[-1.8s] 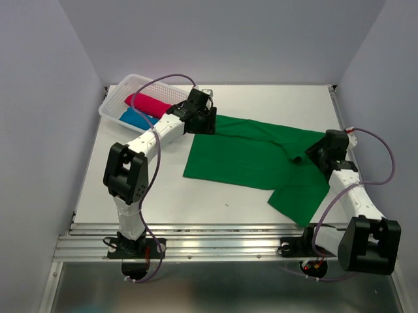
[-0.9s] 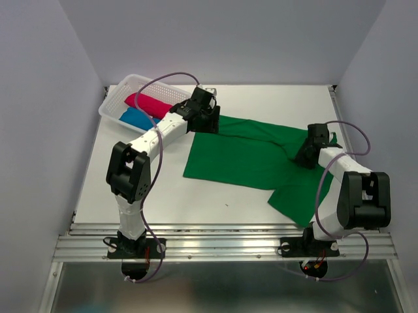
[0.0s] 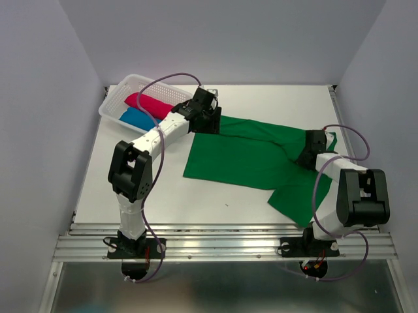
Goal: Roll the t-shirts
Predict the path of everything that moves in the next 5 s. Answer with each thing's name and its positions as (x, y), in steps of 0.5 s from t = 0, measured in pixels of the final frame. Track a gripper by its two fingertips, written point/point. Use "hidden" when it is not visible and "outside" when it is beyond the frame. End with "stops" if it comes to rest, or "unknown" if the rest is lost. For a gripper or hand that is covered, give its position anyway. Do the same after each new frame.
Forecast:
green t-shirt: (267, 161) (267, 161) (267, 162) (267, 162) (267, 162) (268, 156) (267, 144) stops
robot's left gripper: (206, 132)/(219, 133) (206, 131)/(219, 133) (206, 131)/(219, 133) (207, 130)/(219, 132) (211, 139)/(211, 139) (212, 135)/(212, 135) (212, 121)/(212, 121) (202, 102)/(205, 102) (184, 156)/(195, 154) (182, 160)/(192, 157) (187, 161)/(193, 159)
robot's right gripper: (303, 163)/(303, 163) (312, 163)/(312, 163) (314, 172)/(322, 178) (317, 163)/(317, 163) (310, 167)/(310, 167) (309, 159)/(309, 159) (305, 145)/(305, 145) (314, 128)/(320, 133) (303, 165)/(309, 171) stops

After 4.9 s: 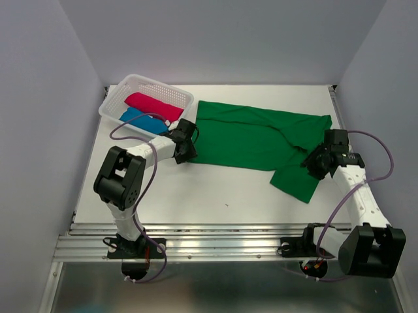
green t-shirt: (266, 142) (266, 142) (267, 141) (268, 141) (268, 141) (268, 140) (270, 137) (267, 134) (265, 130) stops
robot's left gripper: (186, 161)/(193, 158) (191, 159)/(191, 159) (190, 153)/(190, 153) (190, 150)/(190, 150) (191, 148)/(191, 148) (190, 148)/(190, 148) (192, 140)/(192, 140) (193, 128)/(193, 128) (194, 124)/(194, 124) stops
robot's right gripper: (303, 166)/(310, 172) (305, 168)/(313, 176) (303, 185)/(310, 194) (304, 198)/(309, 207) (306, 200)/(311, 209) (310, 199)/(310, 199) (319, 171)/(319, 171) (322, 150)/(322, 150) (321, 133)/(321, 133) (318, 126)/(318, 126) (319, 120)/(319, 120)

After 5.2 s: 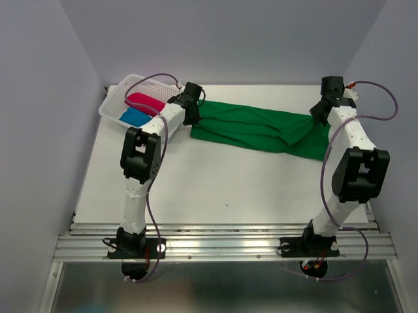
green t-shirt: (263, 129) (263, 129) (263, 129) (263, 129) (263, 129) (263, 129) (262, 128) (262, 128) (262, 128) (261, 133) (258, 149)
robot's left gripper: (193, 123)/(193, 123) (194, 123)/(194, 123) (193, 120)/(198, 119) (194, 117)/(205, 116) (203, 122)/(213, 121) (203, 122)/(213, 121) (203, 122)/(213, 121) (202, 122)/(213, 121) (208, 127)/(208, 127) (207, 133)/(207, 133) (200, 154)/(200, 154)
robot's right gripper: (319, 118)/(319, 118) (321, 119)/(321, 119) (319, 121)/(319, 121) (314, 122)/(314, 122) (308, 122)/(316, 132) (295, 136)/(301, 144) (295, 138)/(298, 141) (300, 129)/(303, 134) (303, 141)/(305, 144) (305, 152)/(306, 153) (306, 173)/(309, 176)

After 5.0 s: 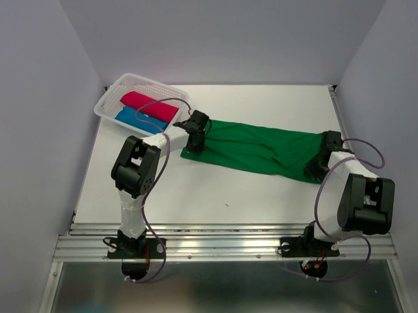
robot's left gripper: (200, 153)/(200, 153) (202, 153)/(202, 153) (202, 153)/(202, 153) (202, 153)/(202, 153) (202, 153)/(202, 153) (202, 153)/(202, 153) (202, 152)/(202, 152) (203, 150)/(203, 150) (206, 143)/(206, 143) (212, 132)/(212, 132) (207, 141)/(207, 141)
robot's right gripper: (306, 174)/(308, 176) (295, 161)/(300, 168) (292, 159)/(296, 165) (291, 159)/(294, 163) (292, 158)/(292, 158) (294, 145)/(294, 145) (294, 139)/(294, 139) (289, 123)/(295, 133) (302, 136)/(302, 136) (312, 161)/(312, 161) (310, 163)/(310, 163)

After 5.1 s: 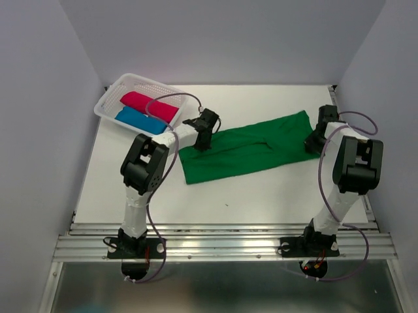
green t-shirt: (252, 147) (246, 149) (247, 149) (248, 149) (252, 145) (255, 143) (255, 143) (255, 143) (255, 143) (255, 143) (258, 137)
robot's left gripper: (203, 150)/(203, 150) (214, 154)/(214, 154) (206, 157)/(206, 157) (205, 168)/(205, 168) (232, 181)/(232, 181) (224, 162)/(224, 162) (214, 185)/(224, 185) (216, 191)/(225, 190) (219, 195)/(223, 194) (221, 195)/(221, 195) (230, 177)/(230, 177)
robot's right gripper: (308, 150)/(308, 150) (298, 114)/(298, 114) (293, 143)/(293, 144) (286, 139)/(286, 139) (284, 119)/(285, 120) (292, 134)/(297, 138) (276, 190)/(283, 197) (270, 197)/(277, 203) (270, 201)/(274, 204) (272, 202)/(272, 202) (278, 185)/(278, 185)

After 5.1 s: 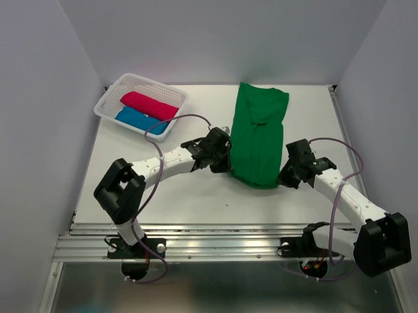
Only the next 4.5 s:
robot's left gripper: (232, 171)/(232, 171) (233, 154)/(233, 154) (227, 164)/(227, 164) (228, 169)/(228, 169) (230, 167)/(230, 167) (228, 166)/(228, 166) (226, 167)/(229, 167) (224, 152)/(224, 152) (226, 169)/(226, 169) (227, 170)/(227, 170)
robot's right gripper: (278, 181)/(278, 181) (278, 165)/(278, 165) (279, 173)/(279, 173) (279, 178)/(279, 178) (278, 175)/(278, 175) (279, 173)/(279, 173) (277, 169)/(279, 170) (278, 158)/(279, 159) (263, 179)/(263, 179) (262, 177)/(262, 177)

